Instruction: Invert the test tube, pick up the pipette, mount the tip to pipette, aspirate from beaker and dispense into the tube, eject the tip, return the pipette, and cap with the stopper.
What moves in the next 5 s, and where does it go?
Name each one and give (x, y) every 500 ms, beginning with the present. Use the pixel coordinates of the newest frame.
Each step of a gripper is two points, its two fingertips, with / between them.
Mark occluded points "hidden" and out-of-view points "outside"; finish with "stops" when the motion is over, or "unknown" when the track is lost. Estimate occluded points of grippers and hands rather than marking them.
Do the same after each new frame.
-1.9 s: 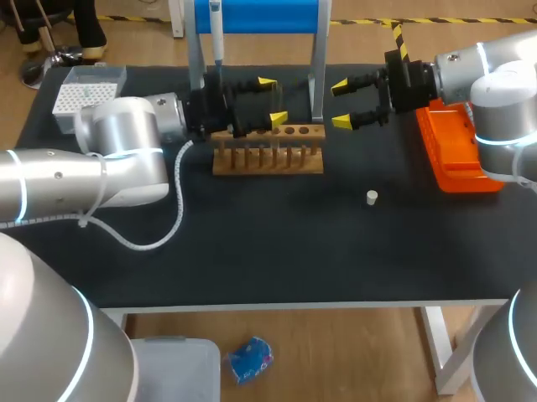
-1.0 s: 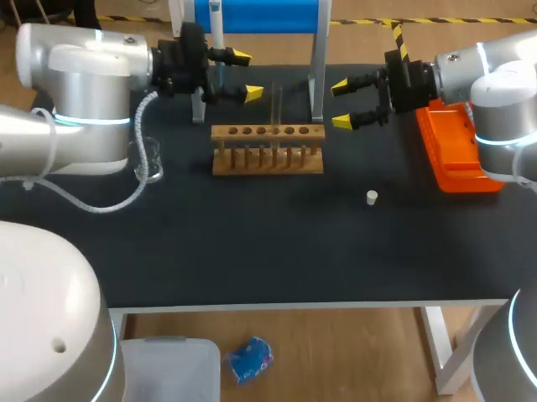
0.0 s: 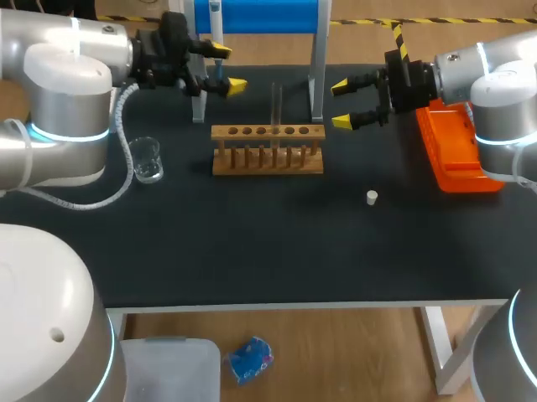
robot's left gripper: (232, 54)/(245, 82) (148, 48)/(171, 72) (116, 54)/(142, 75) (106, 54)/(133, 74) (52, 67)/(86, 77) (65, 72)/(102, 76) (67, 80)/(103, 82) (66, 85)/(101, 85) (73, 86)/(102, 86) (80, 87)/(96, 87) (83, 89)/(93, 89)

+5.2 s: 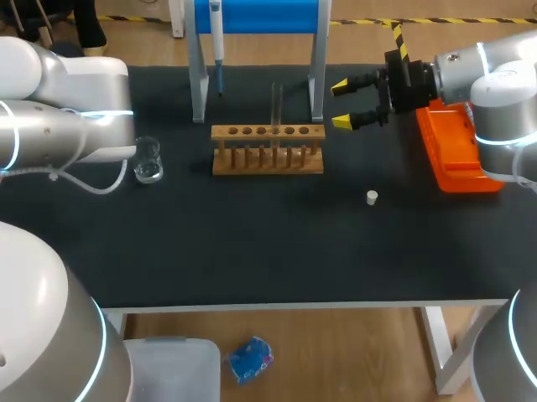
small blue pipette tip: hidden hidden hidden hidden hidden hidden hidden hidden (114, 50) (139, 59) (179, 71)
robot's left gripper: (83, 89)/(93, 89) (85, 90)/(88, 90) (84, 87)/(86, 87) (83, 79)/(86, 79) (80, 66)/(83, 66) (76, 47)/(79, 47) (82, 41)/(85, 42) (114, 28)/(116, 29) (108, 34)/(110, 36) (146, 43)/(147, 45) (181, 59)/(181, 62)
robot's right gripper: (330, 122)/(329, 94) (330, 122)/(329, 94) (330, 122)/(329, 94) (330, 122)/(329, 94) (330, 122)/(329, 94) (330, 122)/(329, 94) (330, 122)/(329, 94) (333, 129)/(326, 100) (339, 144)/(330, 113) (324, 166)/(312, 134) (326, 166)/(313, 134)

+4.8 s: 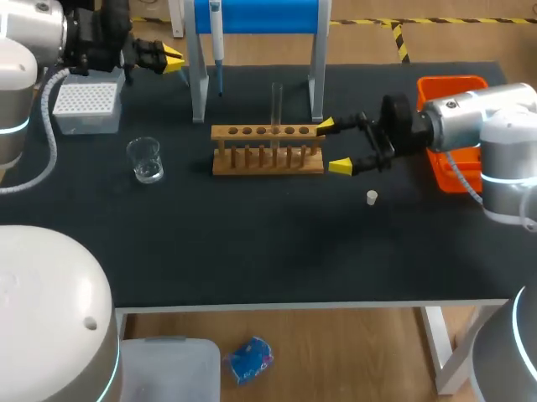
small blue pipette tip: (180, 72) (178, 70) (217, 95) (245, 115) (257, 130) (272, 140) (279, 143) (279, 143) (279, 143) (281, 144) (285, 146)
robot's left gripper: (181, 59)/(182, 62) (180, 57)/(180, 60) (221, 75)/(221, 78) (252, 106)/(253, 108) (258, 110)/(258, 113) (284, 131)/(284, 134) stops
robot's right gripper: (326, 166)/(313, 135) (326, 166)/(313, 134) (326, 166)/(313, 134) (326, 166)/(313, 134) (326, 166)/(313, 134) (326, 166)/(313, 134) (314, 161)/(301, 130) (283, 167)/(271, 135) (274, 167)/(265, 135) (271, 159)/(266, 145) (269, 151)/(269, 149)

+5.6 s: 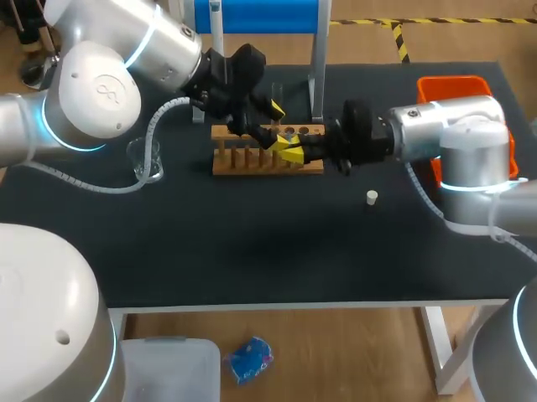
small blue pipette tip: (289, 147) (318, 145) (323, 147) stops
robot's left gripper: (284, 119)/(288, 144) (284, 116)/(289, 147) (284, 116)/(289, 147) (284, 116)/(289, 147) (237, 97)/(255, 122) (209, 88)/(228, 112) (193, 72)/(217, 93) (192, 50)/(225, 62) (203, 40)/(239, 50) (209, 32)/(246, 40) (204, 27)/(243, 32)
robot's right gripper: (277, 154)/(276, 152) (308, 151)/(307, 149) (312, 153)/(311, 151) stops

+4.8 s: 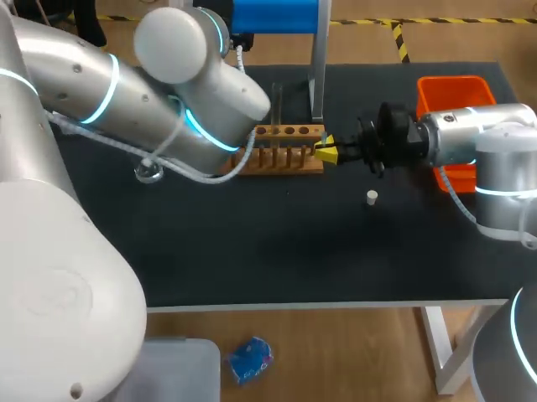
robot's left gripper: (205, 28)/(244, 35) (201, 25)/(240, 27) (201, 19)/(240, 20) (201, 18)/(240, 17) (202, 17)/(241, 17) (201, 18)/(240, 18) (201, 17)/(239, 17) (201, 18)/(239, 17) (214, 18)/(225, 18) (213, 15)/(224, 15) outside

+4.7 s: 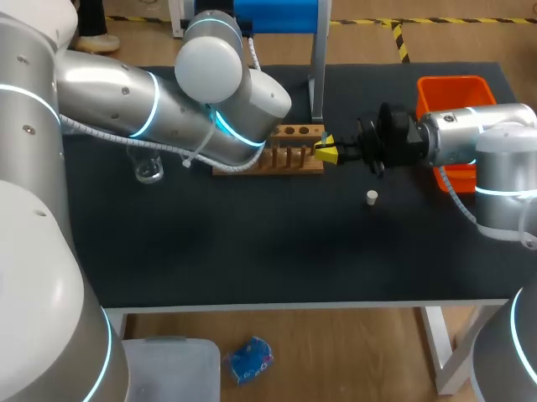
white and blue pipette: hidden hidden hidden (169, 10) (168, 11) (168, 17) (169, 21) (187, 28) (225, 44) (250, 55) (258, 59)
robot's left gripper: (212, 10)/(223, 10) outside outside outside outside outside outside/(178, 5) (195, 3)/(196, 12) (236, 21)/(237, 30) (262, 36)/(266, 44) (265, 36)/(269, 44)

